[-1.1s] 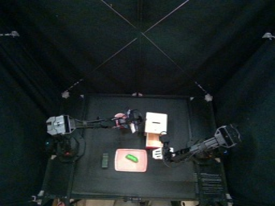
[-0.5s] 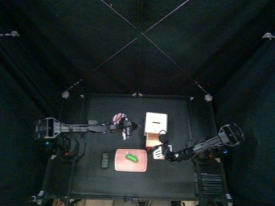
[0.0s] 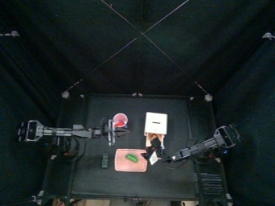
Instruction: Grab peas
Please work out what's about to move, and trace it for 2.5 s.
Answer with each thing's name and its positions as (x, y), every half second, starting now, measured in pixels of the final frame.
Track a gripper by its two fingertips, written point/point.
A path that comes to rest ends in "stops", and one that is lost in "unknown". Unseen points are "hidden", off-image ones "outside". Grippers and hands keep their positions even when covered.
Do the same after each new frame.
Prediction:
robot's left gripper: (126, 132)/(126, 136) (120, 134)/(120, 139) stops
robot's right gripper: (141, 155)/(146, 148) (133, 159)/(137, 152) (130, 161)/(134, 153) stops

